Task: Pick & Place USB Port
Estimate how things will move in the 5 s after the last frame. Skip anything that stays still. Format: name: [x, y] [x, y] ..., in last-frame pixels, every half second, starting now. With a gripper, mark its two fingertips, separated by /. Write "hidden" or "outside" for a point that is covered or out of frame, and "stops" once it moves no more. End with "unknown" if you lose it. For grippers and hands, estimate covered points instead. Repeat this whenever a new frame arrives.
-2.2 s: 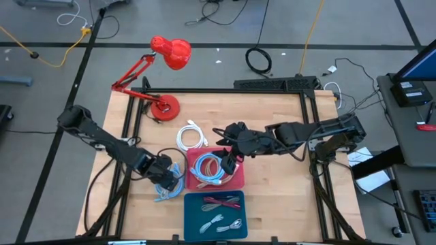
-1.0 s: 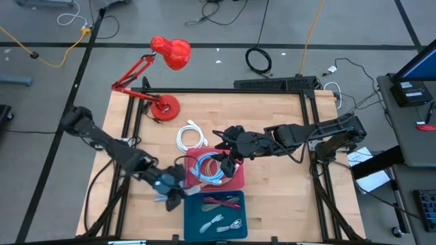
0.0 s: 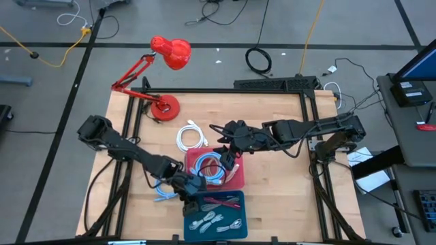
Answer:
light blue coiled cable: [169, 182] [169, 182] [169, 182] [170, 181] [176, 173] [191, 171] [207, 168] stops
robot's left gripper: [200, 206]/[200, 212] [163, 171]/[167, 174] [151, 173]/[159, 179] [157, 180]/[158, 180] [169, 165]/[169, 165] [193, 155]/[193, 155] [199, 161]/[199, 162] [194, 161]/[194, 161] [201, 151]/[204, 154] [168, 152]/[172, 155] [172, 161]/[177, 162]
robot's right gripper: [214, 150]/[218, 142] [215, 150]/[219, 142] [214, 150]/[219, 142] [215, 153]/[219, 145] [215, 154]/[219, 147] [217, 155]/[222, 147] [226, 157]/[230, 149] [224, 158]/[229, 150] [224, 158]/[229, 150] [225, 160]/[229, 153] [225, 162]/[229, 154]

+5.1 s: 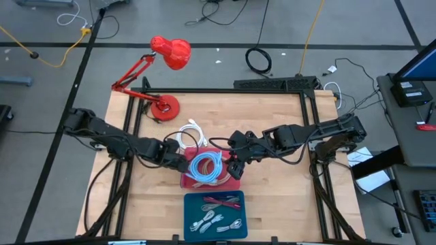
teal bundled cable: hidden hidden [178, 173] [174, 169] [187, 163] [199, 156] [204, 155] [208, 157] [214, 173] [218, 196] [221, 217]
robot's left gripper: [174, 161]/[178, 163] [180, 158]/[184, 160] [181, 163]/[184, 164] [181, 152]/[181, 152] [191, 140]/[191, 140] [204, 149]/[204, 149] [206, 146]/[206, 146] [196, 133]/[195, 136] [188, 146]/[186, 149] [205, 169]/[205, 171] [203, 176]/[204, 177]
robot's right gripper: [225, 162]/[229, 154] [224, 162]/[228, 154] [224, 162]/[228, 155] [217, 164]/[221, 156] [200, 165]/[202, 162] [199, 158]/[200, 155] [199, 161]/[200, 159] [201, 163]/[201, 163] [217, 189]/[216, 188] [240, 193]/[240, 191] [235, 214]/[235, 212]

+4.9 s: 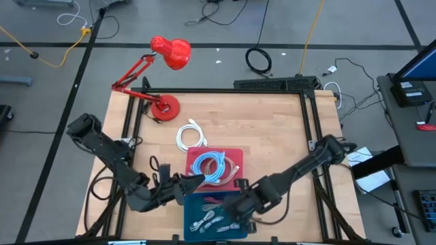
teal bundled cable: [221, 215] [218, 227] stops
white coiled cable: [191, 137] [191, 137] [191, 137] [191, 137] [191, 137] [191, 137] [191, 137] [192, 136] [196, 128] [202, 147] [204, 171]
robot's left gripper: [204, 176]/[205, 177] [203, 176]/[204, 178] [203, 177]/[204, 179] [194, 159]/[195, 160] [175, 130]/[180, 131] [168, 123]/[176, 125] [177, 128]/[186, 132] [177, 134]/[183, 136] [176, 117]/[177, 117] [193, 138]/[193, 138] [195, 162]/[195, 162]
robot's right gripper: [237, 211]/[237, 209] [228, 221]/[228, 219] [225, 223]/[223, 215] [225, 229]/[221, 215] [239, 186]/[238, 170] [229, 165]/[233, 153] [222, 166]/[227, 155] [226, 163]/[230, 152] [227, 163]/[230, 152] [227, 160]/[231, 149] [227, 160]/[231, 149]

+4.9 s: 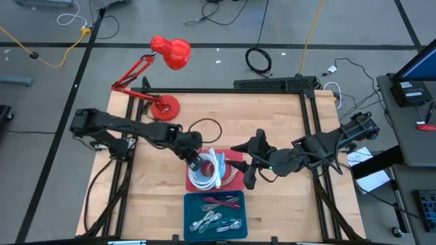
robot's left gripper: [197, 159]/[197, 159] [197, 159]/[198, 161] [197, 154]/[200, 156] [200, 125]/[199, 127] [190, 119]/[189, 122] [159, 106]/[157, 109] [162, 121]/[163, 124] [165, 125]/[167, 126] [161, 123]/[163, 124] [162, 127]/[163, 128] [163, 132]/[165, 135]
robot's right gripper: [227, 160]/[231, 149] [227, 160]/[231, 149] [227, 160]/[231, 149] [226, 158]/[231, 147] [227, 155]/[232, 144] [267, 126]/[269, 114] [291, 112]/[298, 103] [289, 135]/[295, 129] [283, 142]/[285, 133] [276, 151]/[276, 141] [275, 157]/[275, 147]

